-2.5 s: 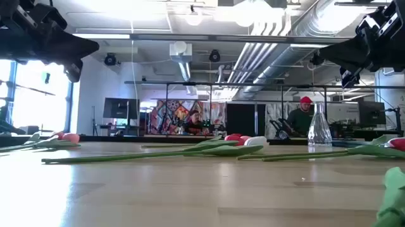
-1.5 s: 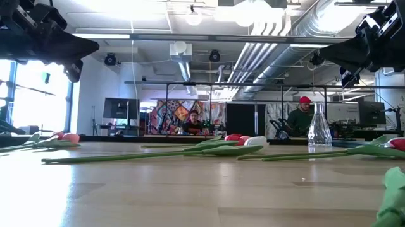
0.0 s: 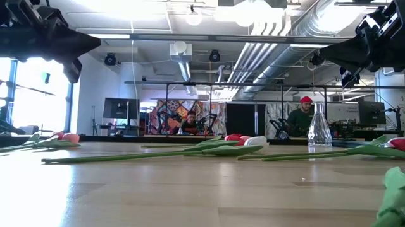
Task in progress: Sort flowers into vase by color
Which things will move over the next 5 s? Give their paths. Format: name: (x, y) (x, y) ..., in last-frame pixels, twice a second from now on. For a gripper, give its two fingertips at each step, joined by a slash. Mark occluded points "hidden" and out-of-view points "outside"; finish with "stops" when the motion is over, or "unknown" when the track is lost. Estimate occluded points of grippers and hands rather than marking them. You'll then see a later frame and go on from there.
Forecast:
white tulip with green stem: (339, 151) (339, 151) (339, 151) (339, 151) (339, 151) (339, 151) (338, 150) (338, 149) (339, 149) (346, 149) (353, 150)
red tulip with green stem: (358, 151) (358, 151) (358, 151) (358, 151) (358, 151) (358, 151) (358, 151) (359, 151) (359, 151) (353, 150) (347, 150)
robot's left gripper: (102, 43)/(102, 43) (107, 52)/(107, 52) (118, 59)/(118, 59) (141, 56)/(141, 56) (148, 70)/(150, 62) (144, 92)/(146, 85) (143, 98)/(145, 91) (144, 99)/(145, 91) (149, 96)/(151, 89) stops
robot's right gripper: (319, 53)/(319, 53) (319, 53)/(319, 53) (314, 62)/(314, 62) (302, 75)/(302, 75) (296, 99)/(296, 99) (371, 107)/(395, 105) (323, 146)/(345, 150) (340, 150)/(343, 151) (343, 144)/(344, 145) (341, 155)/(361, 156) (342, 157)/(348, 158)

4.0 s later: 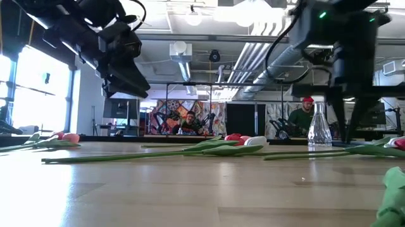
white tulip with green stem: (339, 149) (346, 149) (353, 150) (359, 150) (361, 151) (363, 152) (354, 97) (344, 42) (339, 9) hidden hidden
red tulip with green stem: (359, 151) (353, 150) (347, 150) (342, 149) stops
robot's left gripper: (149, 96)/(151, 89) (151, 94)/(154, 87) (151, 94)/(154, 87) (152, 94)/(155, 86) (152, 94)/(155, 86) (152, 94)/(155, 86) (152, 94)/(155, 86) (174, 58)/(176, 48) (176, 59)/(179, 51) (192, 22)/(194, 16) (215, 9)/(217, 2)
robot's right gripper: (343, 144)/(344, 145) (341, 155)/(361, 156) (342, 157)/(348, 158) (346, 132)/(347, 132) (356, 135)/(378, 134) (361, 159)/(379, 160) (365, 148)/(365, 148) (329, 67)/(329, 67) outside outside outside

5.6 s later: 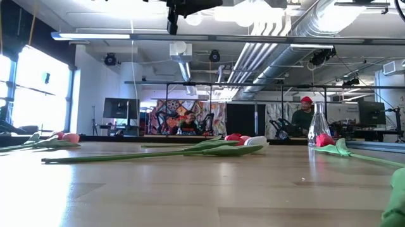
robot's left gripper: (225, 1)/outside outside (224, 2)/outside (221, 15)/(224, 8) (221, 18)/(224, 11) (218, 24)/(221, 18) (217, 27)/(219, 19) (207, 46)/(209, 40) (206, 94)/(209, 90) (194, 146)/(197, 145) (196, 163)/(197, 164)

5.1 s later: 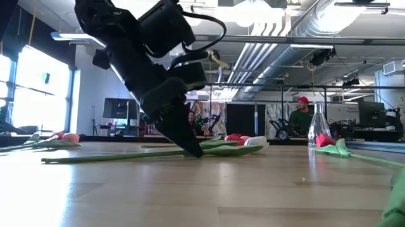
white tulip with green stem: (182, 152) (207, 131) (205, 42) (184, 14) (182, 11) (180, 9) (178, 7) (178, 6) hidden hidden hidden
robot's left gripper: (195, 168)/(196, 169) (200, 146)/(200, 146) (221, 28)/(221, 28) outside outside outside outside outside outside outside outside

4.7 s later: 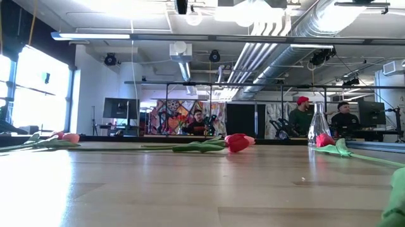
robot's left gripper: outside outside outside outside outside outside outside (281, 44)/(287, 22) (317, 71)/(338, 45) (355, 134)/outside (346, 118)/outside

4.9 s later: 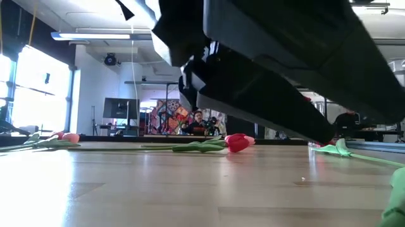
tulip with broad green leaves: (397, 201) (397, 201) (371, 164) (315, 86) (231, 3) (198, 2) hidden hidden hidden hidden hidden
robot's left gripper: (337, 124)/(404, 96) (362, 217)/outside outside (291, 50)/(292, 50) outside outside outside outside outside outside outside

